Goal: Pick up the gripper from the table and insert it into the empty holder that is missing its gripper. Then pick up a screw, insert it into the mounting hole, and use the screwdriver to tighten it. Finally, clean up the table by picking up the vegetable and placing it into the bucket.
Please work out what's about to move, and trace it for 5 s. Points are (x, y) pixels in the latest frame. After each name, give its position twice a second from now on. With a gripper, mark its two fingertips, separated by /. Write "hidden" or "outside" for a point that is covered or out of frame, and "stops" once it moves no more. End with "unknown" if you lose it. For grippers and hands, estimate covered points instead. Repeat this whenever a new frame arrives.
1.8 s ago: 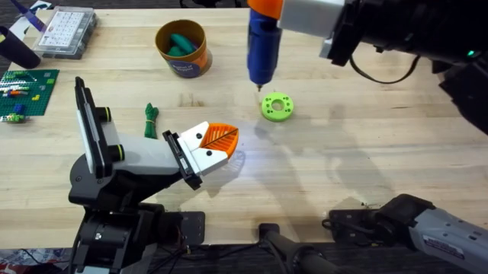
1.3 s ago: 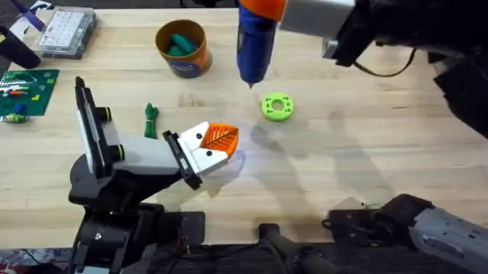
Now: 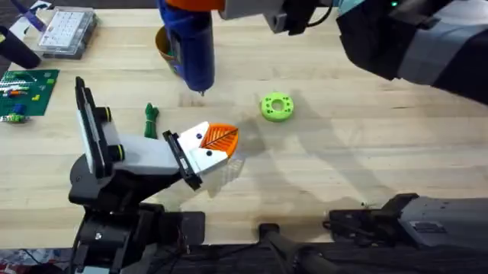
blue electric screwdriver: (188, 14) (180, 32) (172, 51) (170, 52) (168, 53) (168, 57) (169, 61) (169, 62) stops
right gripper: (165, 0)/(171, 0) (157, 16)/(164, 5) (149, 33)/(157, 11) (149, 38)/(156, 16) (148, 43)/(155, 21) (150, 54)/(156, 33) (152, 61)/(157, 40) (153, 63)/(157, 42) (153, 65)/(157, 44) stops

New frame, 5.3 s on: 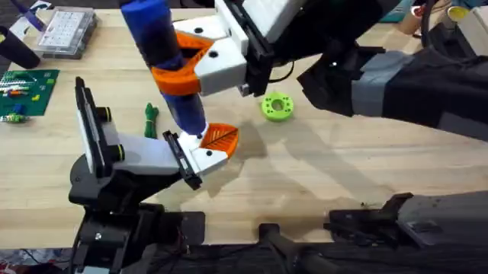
blue electric screwdriver: (167, 65) (168, 66) (168, 67) (168, 68) (181, 53) (193, 37) (257, 37) (316, 32) (336, 47) (334, 71) (332, 80)
right gripper: (151, 68)/(156, 47) (152, 71)/(156, 49) (153, 72)/(157, 51) (154, 73)/(157, 52) (160, 45)/(165, 29) (167, 17)/(173, 7) (232, 33)/(246, 19) (293, 34)/(305, 20) (315, 51)/(326, 37) (317, 79)/(325, 65) (313, 94)/(326, 69)

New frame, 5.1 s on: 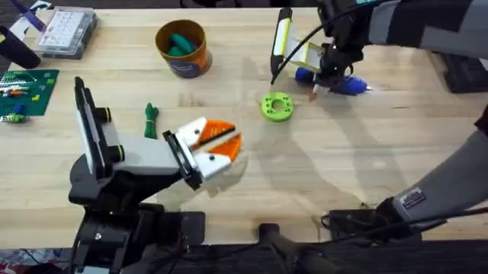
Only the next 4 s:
left gripper: (235, 126)/(241, 134) (220, 107)/(248, 140) (191, 89)/(229, 109) (145, 87)/(199, 95) (131, 105)/(181, 103) (117, 123)/(163, 112) (120, 134)/(163, 121) (129, 139)/(169, 128) (129, 139)/(169, 128)
right gripper: (312, 96)/(326, 69) (310, 76)/(327, 46) (319, 42)/(339, 10) (351, 37)/(366, 8) (351, 45)/(365, 18) (350, 52)/(364, 29) (348, 56)/(361, 34) stops

